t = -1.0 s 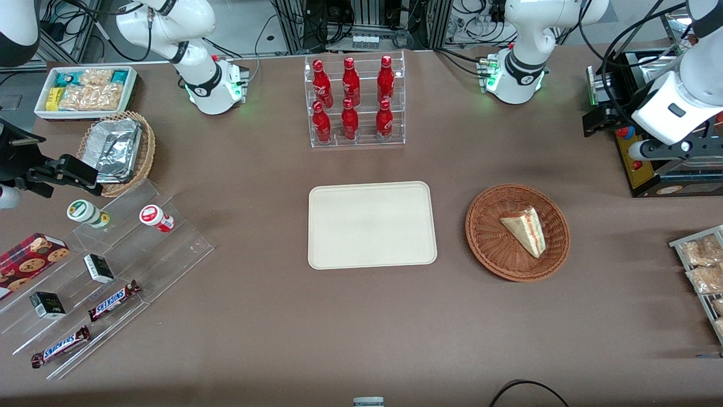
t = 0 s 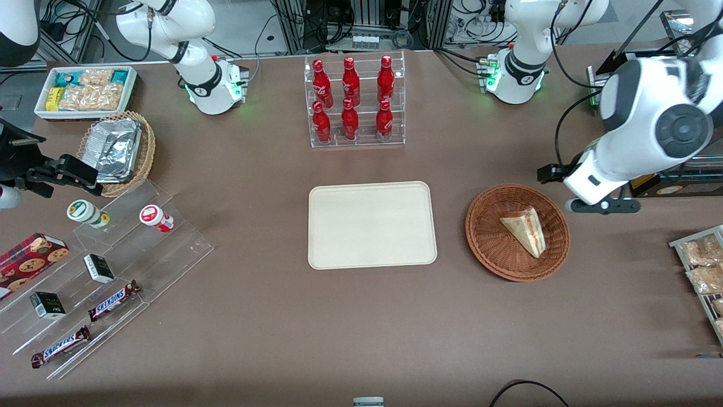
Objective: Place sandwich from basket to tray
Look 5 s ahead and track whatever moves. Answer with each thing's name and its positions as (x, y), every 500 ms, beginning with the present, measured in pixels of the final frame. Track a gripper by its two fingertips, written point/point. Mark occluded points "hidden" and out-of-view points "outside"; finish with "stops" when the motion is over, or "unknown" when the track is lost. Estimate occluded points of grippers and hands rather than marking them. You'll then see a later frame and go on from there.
triangular sandwich: (524, 231) (524, 231) (524, 231) (524, 231) (524, 231) (525, 234) (519, 238) (482, 236) (445, 234) (410, 232) (377, 229)
gripper: (544, 180)/(582, 180) (525, 197)/(559, 196) (518, 209)/(548, 200) (516, 220)/(540, 203) (515, 226)/(537, 208) (514, 229)/(533, 213) (522, 228)/(529, 222) (500, 220)/(507, 217) (451, 217)/(456, 215) (399, 219)/(404, 219) (365, 218)/(370, 217)

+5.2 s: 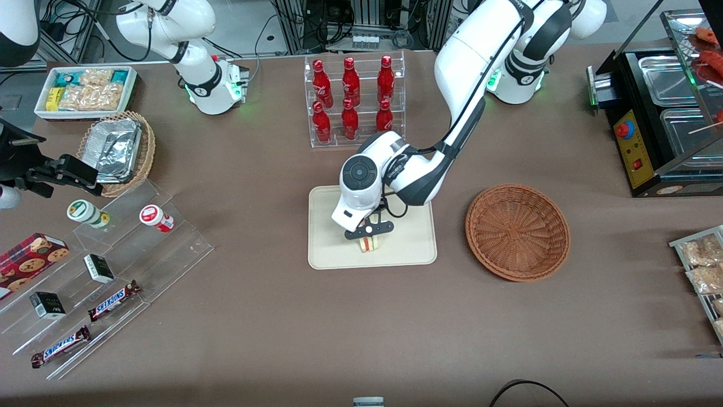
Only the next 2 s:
gripper: (363, 216)/(367, 215) (353, 221)/(377, 216) (372, 209)/(407, 205) (435, 219)/(471, 213) (502, 203)/(541, 201)

